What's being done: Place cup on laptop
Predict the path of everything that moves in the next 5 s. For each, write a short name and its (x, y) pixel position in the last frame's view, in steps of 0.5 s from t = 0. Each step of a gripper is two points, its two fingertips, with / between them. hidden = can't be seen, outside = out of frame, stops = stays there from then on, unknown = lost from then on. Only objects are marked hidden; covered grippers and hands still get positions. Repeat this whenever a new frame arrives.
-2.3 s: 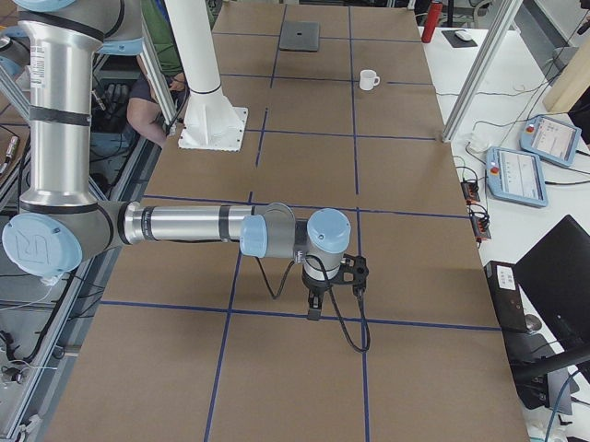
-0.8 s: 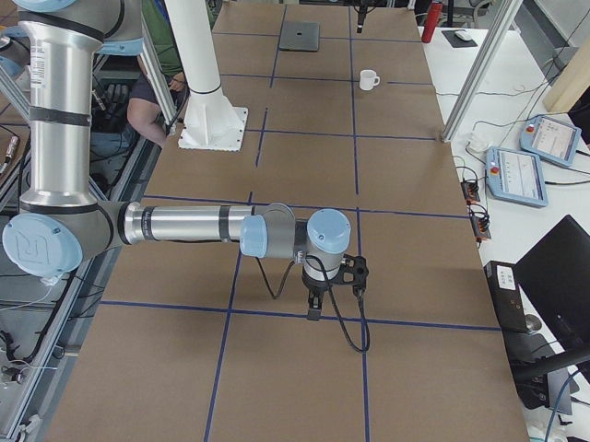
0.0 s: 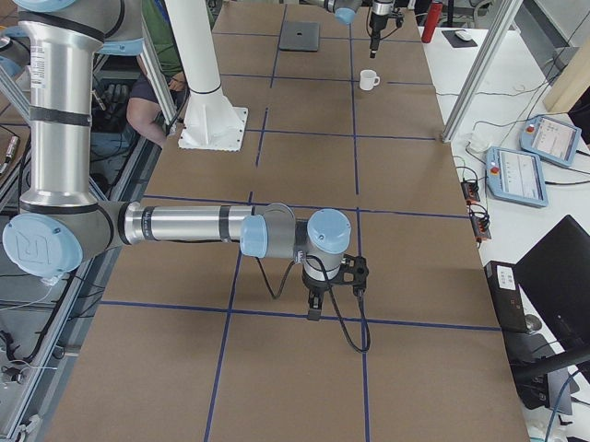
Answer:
white mug: (368, 80) (368, 80) (367, 80) (367, 80) (366, 74) (364, 60) (362, 47) (346, 33) (317, 20) (309, 19) (307, 21)
robot's left gripper: (372, 53)/(372, 61) (377, 66)/(377, 76) (376, 75)/(375, 85) (374, 79)/(374, 88) (375, 84)/(375, 86) (385, 68)/(385, 69) (372, 47)/(372, 48) (348, 31)/(349, 32) (324, 22)/(324, 23) (315, 23)/(315, 24) (314, 24)/(314, 26)

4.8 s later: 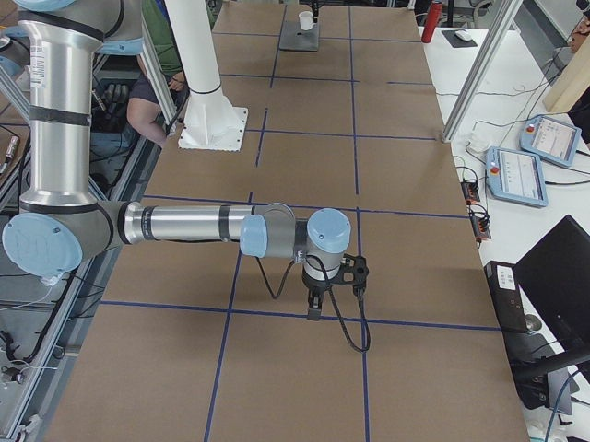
robot's left gripper: (314, 24)/(315, 25) (313, 25)/(314, 26) (312, 26)/(312, 28) (311, 28)/(311, 30) (311, 24)/(312, 30) (314, 23)/(314, 29) (321, 13)/(319, 20) outside/(325, 1) outside outside outside

